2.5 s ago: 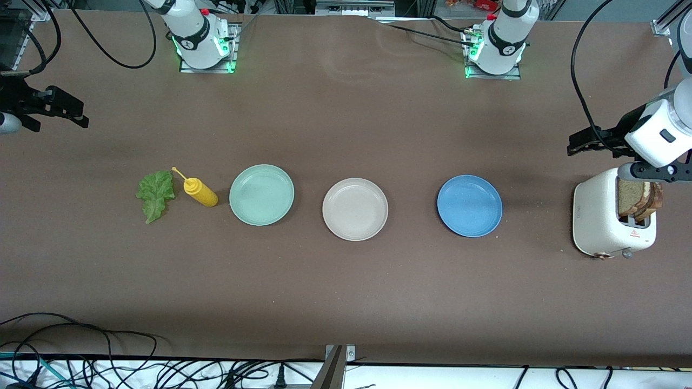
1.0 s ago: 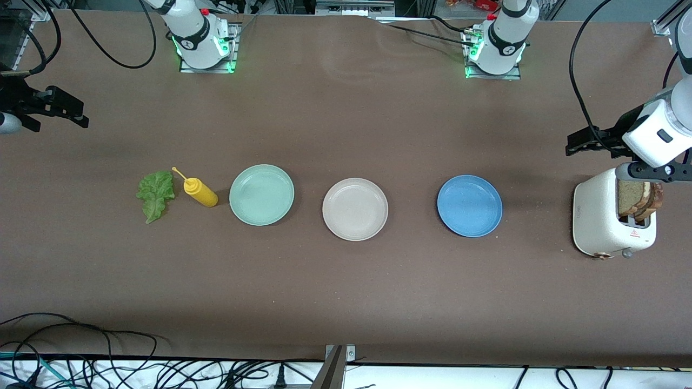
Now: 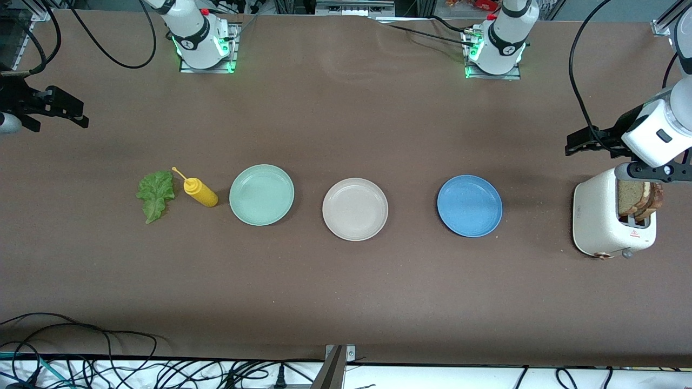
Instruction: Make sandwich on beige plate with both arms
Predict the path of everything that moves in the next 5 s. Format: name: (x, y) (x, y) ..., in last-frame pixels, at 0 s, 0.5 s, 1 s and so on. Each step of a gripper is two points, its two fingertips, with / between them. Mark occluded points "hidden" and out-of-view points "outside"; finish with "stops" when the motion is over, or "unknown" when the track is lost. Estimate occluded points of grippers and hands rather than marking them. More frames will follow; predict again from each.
robot's left gripper: (568, 150)/(610, 152) (574, 158)/(616, 159) (572, 161)/(614, 162) (590, 162)/(634, 168) (608, 173)/(649, 180) (621, 181)/(660, 187) (619, 182)/(657, 188) (615, 183)/(651, 190) (616, 183)/(652, 190) (614, 185)/(647, 192) (625, 187)/(636, 190)

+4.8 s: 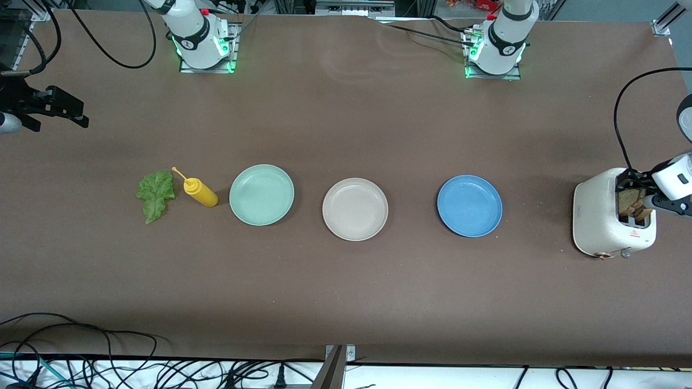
bread slice: (630, 198) (631, 198) (634, 199) (619, 201) (577, 198) (514, 189) (435, 176) (377, 187) (354, 200) stops
robot's left gripper: (619, 186)/(640, 192) (632, 189)/(637, 191) (649, 194)/(652, 196) (632, 193)/(636, 195) (601, 188)/(604, 190) (520, 181)/(524, 182) (433, 167)/(436, 168) (381, 186)/(383, 186) (358, 199)/(360, 199) stops
robot's right gripper: (41, 127)/(85, 124) (42, 128)/(86, 124) (43, 130)/(87, 127) (31, 155)/(74, 154) (35, 157)/(78, 156) (40, 161)/(82, 160) (43, 161)/(85, 160) stops

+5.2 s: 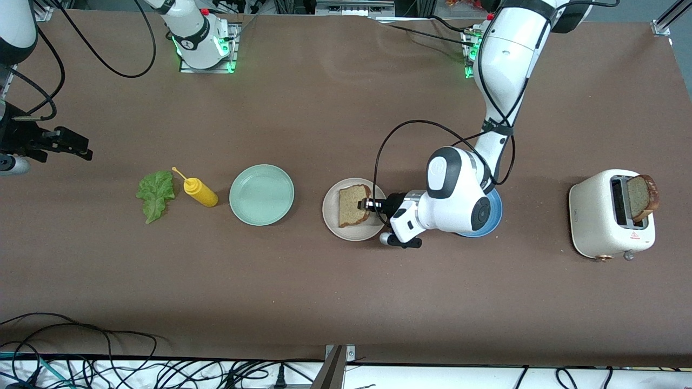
green lettuce leaf: (156, 194) (156, 194) (156, 194) (156, 194) (156, 194) (156, 194) (155, 194) (153, 193) (139, 199) (113, 198) (149, 188)
robot's left gripper: (359, 203)/(361, 204) (366, 207)/(369, 207) (360, 204)/(378, 208) (374, 211)/(396, 215) (386, 215)/(410, 221) (419, 222)/(445, 230) (461, 217)/(489, 225) (500, 215)/(530, 222) (545, 197)/(582, 205) (575, 186)/(616, 193) (573, 185)/(613, 192)
robot's right gripper: (47, 158)/(88, 156) (48, 158)/(89, 156) (56, 170)/(96, 168) (79, 195)/(116, 194) (112, 215)/(144, 214) (134, 207)/(162, 207) (141, 206)/(158, 206) (150, 207)/(151, 207) (134, 212)/(135, 212) (104, 211)/(105, 211) (142, 204)/(142, 204)

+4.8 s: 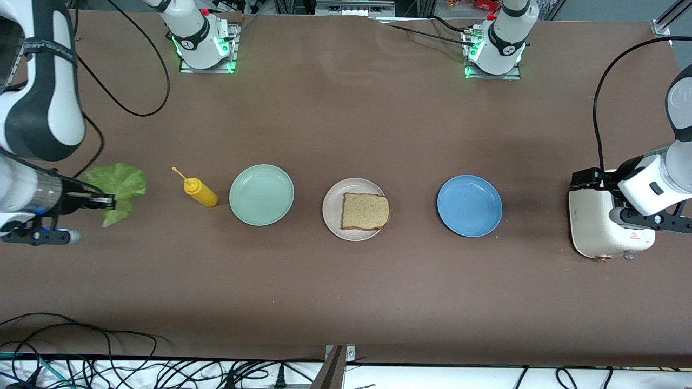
green lettuce leaf: (116, 191) (206, 182) (293, 189) (331, 207) (355, 219) (352, 219) stops
robot's right gripper: (110, 205)/(111, 205) (193, 198)/(194, 198) (277, 204)/(277, 204) (324, 224)/(324, 225) (340, 226)/(340, 228) (332, 217)/(339, 237) (302, 213)/(317, 238) (254, 213)/(277, 235) (190, 203)/(221, 218) (140, 190)/(175, 195) (114, 184)/(148, 181)

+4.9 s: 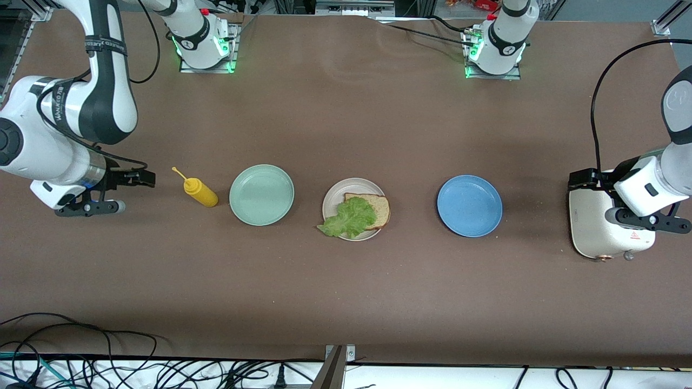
yellow mustard bottle: (199, 190) (199, 190) (199, 190) (199, 190) (199, 190) (199, 190) (199, 190) (199, 190) (197, 190) (199, 199) (201, 208)
robot's right gripper: (116, 186)/(151, 184) (102, 183)/(133, 174) (98, 187)/(122, 170) (126, 188)/(140, 164) (154, 199)/(165, 172) (168, 198)/(177, 170) (184, 203)/(191, 174) (206, 202)/(211, 175) (210, 197)/(211, 187) (198, 197)/(198, 190) (187, 208)/(187, 202)

